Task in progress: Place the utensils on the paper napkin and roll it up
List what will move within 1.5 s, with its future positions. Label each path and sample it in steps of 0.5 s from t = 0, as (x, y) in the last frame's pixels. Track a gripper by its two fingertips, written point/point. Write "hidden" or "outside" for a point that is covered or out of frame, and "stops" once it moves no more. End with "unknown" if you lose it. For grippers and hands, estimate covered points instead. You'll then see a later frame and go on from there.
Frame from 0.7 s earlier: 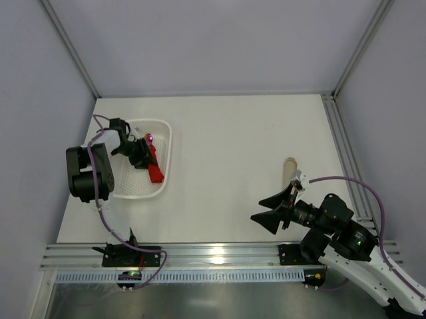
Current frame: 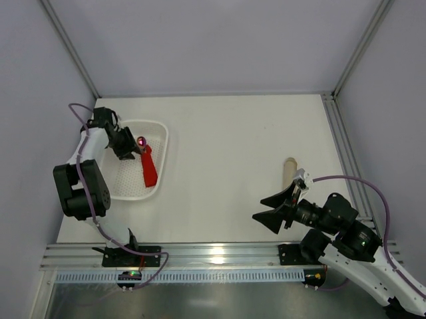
robot's left gripper: (135, 158)/(142, 154) (142, 173)/(146, 170) (157, 144)/(169, 140) (193, 174)/(213, 179)
robot's right gripper: (253, 214)/(260, 201) (251, 212)/(259, 200) (257, 195)/(272, 186) (273, 179)/(295, 178)

